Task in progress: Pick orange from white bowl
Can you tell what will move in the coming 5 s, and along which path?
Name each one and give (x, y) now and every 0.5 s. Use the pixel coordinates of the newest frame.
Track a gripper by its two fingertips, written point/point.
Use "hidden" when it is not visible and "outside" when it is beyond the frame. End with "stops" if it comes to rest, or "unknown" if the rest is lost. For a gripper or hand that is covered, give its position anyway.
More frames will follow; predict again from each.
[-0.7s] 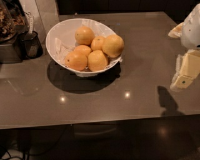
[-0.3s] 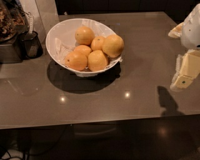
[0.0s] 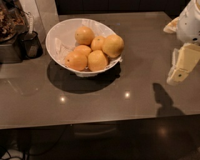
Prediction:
robot gripper: (171, 82)/(164, 30) (149, 61)/(137, 15) (139, 52)/(126, 8) (131, 50)/(119, 8) (123, 52)/(112, 14) (120, 57)/(110, 22) (116, 58)/(109, 31) (113, 56)/(108, 35) (113, 56)/(108, 35) (112, 56)/(107, 36) (111, 55)/(106, 35)

